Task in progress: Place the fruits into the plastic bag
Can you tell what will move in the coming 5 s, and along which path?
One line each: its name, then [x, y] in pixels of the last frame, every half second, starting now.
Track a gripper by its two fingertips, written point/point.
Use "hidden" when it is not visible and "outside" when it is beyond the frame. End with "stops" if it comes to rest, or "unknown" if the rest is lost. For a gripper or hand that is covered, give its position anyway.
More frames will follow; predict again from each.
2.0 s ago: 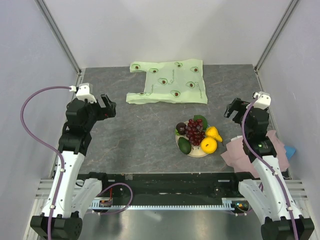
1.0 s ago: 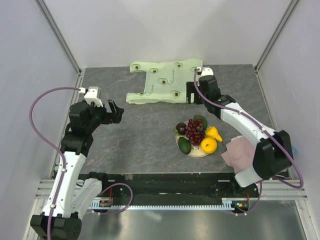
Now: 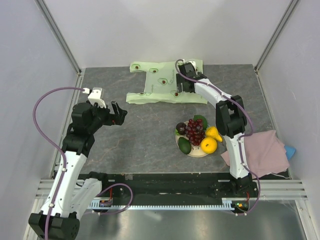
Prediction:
light green avocado-print plastic bag: [170, 83] [170, 86] [170, 90] [164, 97] [157, 104] [154, 108] [153, 110] [151, 112] [143, 112] stops
robot's left gripper: [110, 109]/[126, 111] [113, 110]/[129, 112] [115, 110]/[130, 113] [120, 115]/[133, 114] [117, 120]/[126, 114] [125, 124]/[131, 118] [132, 126]/[136, 120] [137, 112]/[137, 112] [125, 99]/[125, 99] [130, 108]/[130, 108] [131, 109]/[131, 109]
robot's right gripper: [183, 90]/[197, 89] [185, 97]/[195, 96] [186, 101]/[188, 101] [182, 104]/[182, 104] [178, 97]/[178, 97] [177, 103]/[177, 103] [176, 103]/[176, 103] [177, 105]/[177, 105] [166, 96]/[177, 92] [151, 108]/[163, 98] [131, 129]/[143, 119]

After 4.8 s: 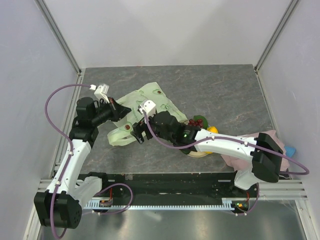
light green avocado-print plastic bag: [142, 113] [142, 113] [141, 114] [145, 106] [146, 101] [154, 103] [157, 104] [158, 104] [156, 104] [151, 104] [149, 102]
robot's left gripper: [130, 109]/[130, 109] [132, 109]/[132, 109] [133, 110]/[134, 110] [121, 105]/[131, 110] [109, 104]/[123, 107] [117, 109]/[130, 114] [130, 122]/[139, 126] [135, 125]/[142, 130] [140, 128]/[142, 129] [136, 112]/[136, 112] [139, 103]/[139, 103]
robot's right gripper: [132, 132]/[143, 120] [125, 123]/[138, 114] [135, 117]/[135, 117] [147, 99]/[147, 99] [156, 87]/[156, 87] [164, 84]/[164, 84] [166, 84]/[166, 84] [166, 86]/[166, 86] [164, 87]/[164, 87] [157, 85]/[166, 82] [170, 80]/[184, 75]

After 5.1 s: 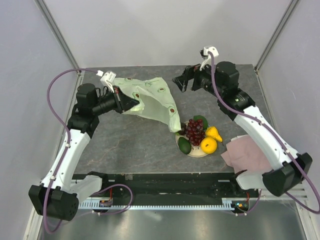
light green avocado-print plastic bag: [150, 101] [147, 104] [148, 105] [148, 105] [148, 105] [148, 105] [148, 105] [148, 105] [148, 105] [149, 103] [145, 107]
round orange: [209, 145] [209, 145] [209, 145] [209, 145] [209, 145] [208, 146] [207, 146] [194, 137] [147, 132] [153, 112] hidden
robot's left gripper: [139, 101]/[139, 101] [136, 103]/[136, 103] [135, 104]/[135, 104] [135, 104]/[135, 104] [135, 104]/[135, 104] [135, 104]/[135, 104] [135, 104]/[135, 104] [135, 104]/[135, 104] [135, 104]/[135, 104] [136, 105]/[136, 105] [145, 111]/[145, 111]
robot's right gripper: [173, 79]/[188, 73] [197, 109]/[213, 107] [204, 132]/[218, 132] [203, 142]/[218, 143] [201, 145]/[216, 146] [200, 145]/[215, 147] [203, 147]/[215, 148] [194, 136]/[207, 136] [142, 137]/[153, 132] [149, 119]/[160, 117] [140, 98]/[150, 97]

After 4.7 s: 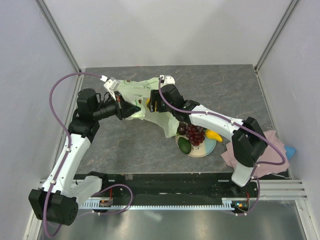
light green avocado-print plastic bag: [150, 103] [142, 109] [133, 116] [133, 119] [134, 118] [137, 116] [141, 115] [143, 118] stops
round orange: [154, 104] hidden hidden hidden hidden hidden [142, 106] stops
robot's left gripper: [140, 108]/[140, 108] [147, 113]/[147, 113] [147, 109]/[147, 109] [147, 111]/[147, 111] [143, 105]/[143, 105] [138, 103]/[138, 103] [137, 104]/[137, 104] stops
robot's right gripper: [149, 105]/[161, 104] [130, 102]/[139, 102] [131, 109]/[141, 109] [132, 110]/[146, 109] [138, 116]/[151, 114] [150, 124]/[162, 120] [133, 145]/[139, 135] [144, 141]/[151, 129] [201, 100]/[219, 103] [213, 112]/[227, 122] [211, 122]/[220, 134]

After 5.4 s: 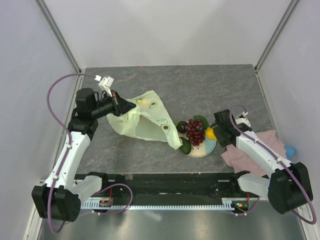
light green avocado-print plastic bag: [144, 119] [144, 119] [144, 119] [144, 119] [144, 119] [144, 119] [144, 119] [144, 116] [141, 111] [144, 109] [145, 109]
round orange: [142, 105] [142, 105] [142, 105] [142, 105] [142, 105] [142, 105] [142, 105] [142, 103] [141, 99] stops
yellow pear: [214, 134] [214, 134] [214, 134] [218, 134] [213, 115] [161, 121] [141, 137] [151, 128] [151, 116] hidden hidden
robot's left gripper: [135, 104]/[135, 104] [135, 104]/[135, 104] [135, 104]/[135, 104] [135, 104]/[135, 104] [135, 104]/[135, 104] [135, 104]/[135, 104] [135, 105]/[135, 105] [135, 105]/[135, 105] [137, 105]/[137, 105] [141, 106]/[141, 106] [142, 107]/[142, 107]
robot's right gripper: [212, 127]/[219, 140] [211, 129]/[217, 141] [211, 129]/[215, 138] [216, 130]/[219, 139] [215, 113]/[220, 120] [158, 120]/[163, 118] [139, 143]/[142, 138] [150, 130]/[156, 128] [149, 116]/[157, 116] [140, 117]/[149, 118] [136, 114]/[147, 116]

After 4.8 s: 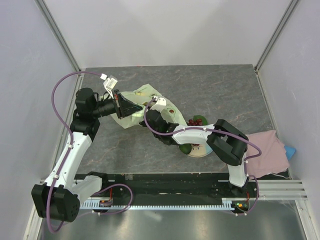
dark green avocado: [185, 145] [185, 145] hidden hidden [185, 145] [185, 145] [185, 145] [185, 145] [185, 145] [185, 146] [176, 150]
robot's left gripper: [142, 107]/[142, 107] [142, 107]/[142, 107] [137, 105]/[137, 105] stops
robot's right gripper: [136, 114]/[146, 115] [135, 115]/[148, 116] [140, 123]/[152, 122] [140, 144]/[147, 136] [169, 133]/[180, 129] [180, 144]/[192, 140] [181, 148]/[194, 144] [180, 148]/[192, 145] [179, 148]/[191, 145] [180, 149]/[190, 147] [179, 152]/[188, 148]

